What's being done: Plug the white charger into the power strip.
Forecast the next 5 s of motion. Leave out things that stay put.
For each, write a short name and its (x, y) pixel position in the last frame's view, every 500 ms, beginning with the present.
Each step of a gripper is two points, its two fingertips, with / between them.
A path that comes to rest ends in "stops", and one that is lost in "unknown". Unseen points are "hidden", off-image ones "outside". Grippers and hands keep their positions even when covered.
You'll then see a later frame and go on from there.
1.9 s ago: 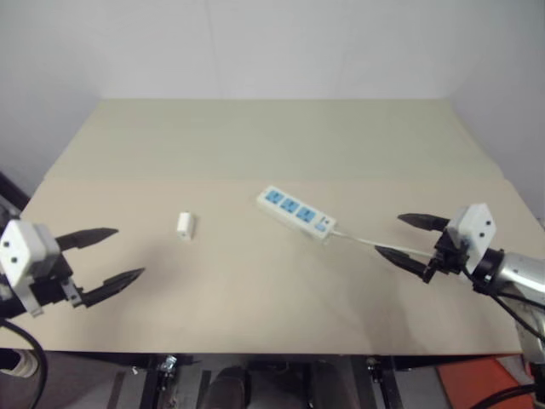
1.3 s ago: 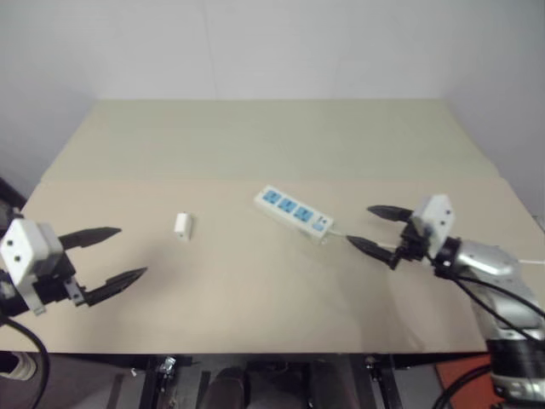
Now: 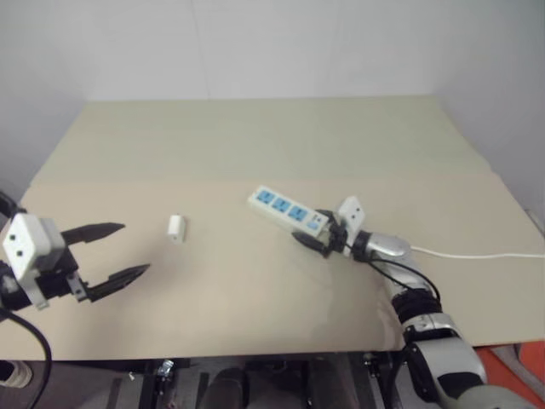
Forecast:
white power strip with blue sockets: (289, 213) (284, 214) (267, 242) (257, 261) (254, 267) (255, 265) (256, 264) stops
white charger: (176, 228) (174, 229) (171, 231) (167, 231) (165, 231) (166, 231) (167, 230) (171, 229) (173, 228) stops
left gripper: (125, 226)/(151, 264) (125, 226)/(151, 264) (132, 220)/(153, 260) (129, 183)/(137, 229) (144, 165)/(136, 207) (163, 190)/(146, 217) (181, 211)/(154, 225) (188, 220)/(156, 228) (193, 223)/(160, 228) (191, 229)/(161, 233) (184, 227)/(169, 230)
right gripper: (309, 210)/(291, 233) (304, 211)/(289, 232) (292, 231)/(283, 261) (282, 245)/(276, 279) (279, 249)/(274, 283) (280, 249)/(274, 283) (281, 248)/(274, 282) (285, 247)/(278, 281) stops

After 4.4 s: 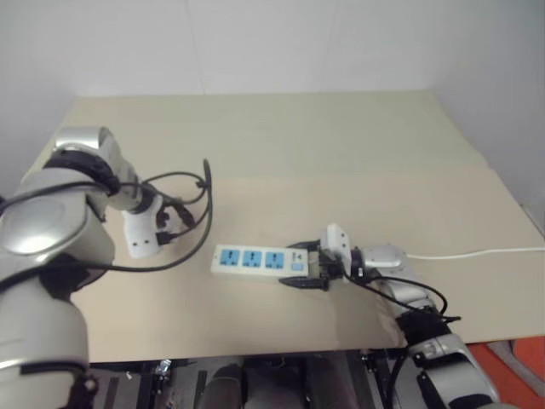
white charger: (173, 228) (173, 228) (184, 215) (195, 202) (202, 170) (209, 170) (228, 211) (250, 231) (271, 251) (274, 257) (272, 260)
left gripper: (193, 228)/(160, 233) (182, 230)/(166, 233) (192, 214)/(181, 221) (202, 198)/(196, 210) (207, 161)/(212, 176) (210, 155)/(222, 170) (227, 195)/(239, 212) (251, 217)/(261, 234) (275, 239)/(282, 256) (278, 246)/(283, 262) (276, 249)/(282, 265)

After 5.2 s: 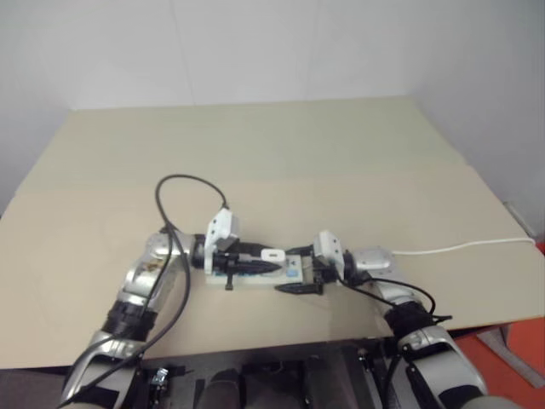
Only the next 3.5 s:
white charger: (272, 261) (269, 262) (267, 267) (266, 269) (264, 270) (265, 271) (267, 270) (274, 267)
left gripper: (276, 250)/(283, 267) (272, 251)/(279, 268) (270, 256)/(276, 273) (269, 259)/(275, 276) (266, 260)/(272, 279) (260, 257)/(264, 284) (240, 236)/(242, 277) (186, 238)/(187, 280)
right gripper: (280, 252)/(274, 288) (279, 252)/(272, 287) (278, 254)/(272, 289) (276, 256)/(271, 291) (275, 257)/(270, 292) (275, 257)/(270, 292) (287, 254)/(283, 291) (349, 243)/(343, 278)

